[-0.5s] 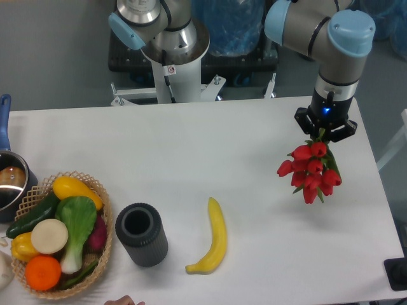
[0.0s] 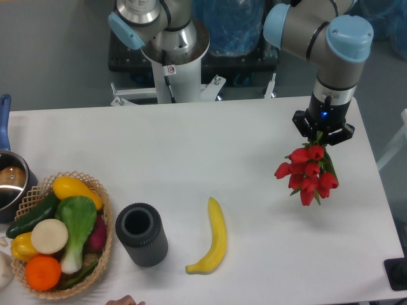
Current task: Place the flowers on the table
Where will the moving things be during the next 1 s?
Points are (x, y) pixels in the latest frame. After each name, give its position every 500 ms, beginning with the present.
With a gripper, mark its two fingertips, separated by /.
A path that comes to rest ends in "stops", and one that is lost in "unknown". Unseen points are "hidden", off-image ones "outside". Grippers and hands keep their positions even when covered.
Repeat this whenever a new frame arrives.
bunch of red tulips: (309, 172) (286, 178) (252, 174)
black robot gripper: (314, 143)/(322, 146) (291, 153)/(299, 156) (275, 154)/(303, 166)

